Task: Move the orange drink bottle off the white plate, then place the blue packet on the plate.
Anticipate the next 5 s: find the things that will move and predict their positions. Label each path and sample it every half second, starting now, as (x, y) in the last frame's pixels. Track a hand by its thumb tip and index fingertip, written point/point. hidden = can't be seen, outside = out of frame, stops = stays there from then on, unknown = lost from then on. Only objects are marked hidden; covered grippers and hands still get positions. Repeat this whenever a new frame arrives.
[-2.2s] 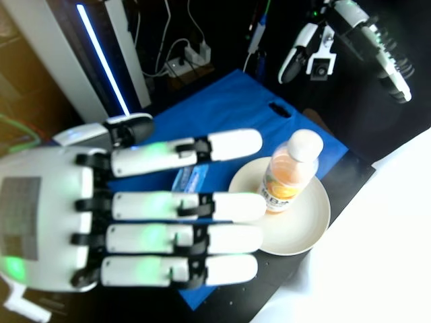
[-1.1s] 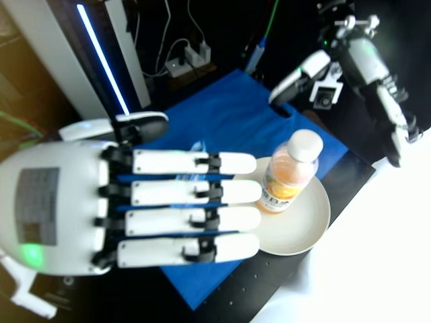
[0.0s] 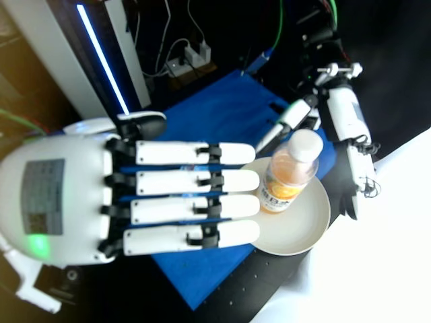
orange drink bottle: (289, 173) (289, 173) (289, 175) (296, 164) (303, 106) (281, 85) (278, 93) (276, 100) (274, 105) (275, 102) (277, 99)
left robot hand: (164, 121)/(254, 153) (166, 120)/(255, 148) (169, 120)/(257, 146) (172, 118)/(259, 142) (175, 114)/(263, 138) (172, 114)/(259, 142) (172, 114)/(257, 139) (172, 114)/(257, 140) (170, 115)/(254, 143) (170, 116)/(253, 144) (168, 119)/(259, 122)
right robot hand: (255, 154)/(354, 218) (250, 162)/(339, 226) (253, 164)/(303, 219) (259, 157)/(296, 199) (265, 101)/(303, 148) (250, 80)/(280, 121) (250, 86)/(277, 124) (249, 94)/(275, 129) (247, 97)/(272, 130) (249, 94)/(282, 139) (248, 84)/(312, 140)

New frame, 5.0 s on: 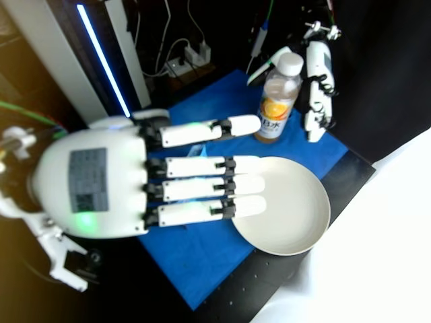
blue packet: (189, 184) (189, 184) (189, 184) (189, 184) (186, 186) (189, 187) (214, 182) (244, 181) (260, 189) (276, 197) (271, 200)
left robot hand: (168, 119)/(259, 122) (159, 133)/(245, 151) (161, 149)/(234, 166) (169, 163)/(224, 168) (173, 172)/(211, 171) (180, 174)/(210, 171) (206, 166)/(236, 164) (235, 165)/(266, 162) (252, 173)/(282, 170) (268, 181)/(298, 178) (264, 186)/(293, 183)
right robot hand: (248, 84)/(312, 140) (256, 79)/(333, 132) (262, 73)/(348, 126) (262, 70)/(350, 123) (262, 69)/(350, 123) (260, 70)/(346, 124) (256, 70)/(339, 124) (254, 65)/(337, 124) (250, 64)/(331, 125) (247, 62)/(326, 127) (246, 60)/(324, 127)

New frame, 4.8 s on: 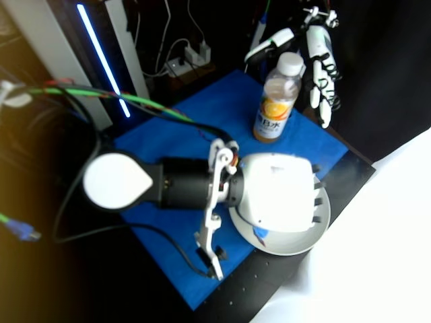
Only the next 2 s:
left robot hand: (267, 185)/(295, 182) (261, 186)/(294, 183) (257, 176)/(329, 175) (243, 143)/(343, 146) (206, 122)/(333, 115)
right robot hand: (246, 61)/(324, 127) (245, 60)/(323, 127) (247, 58)/(327, 125) (257, 52)/(343, 116) (272, 33)/(358, 92)

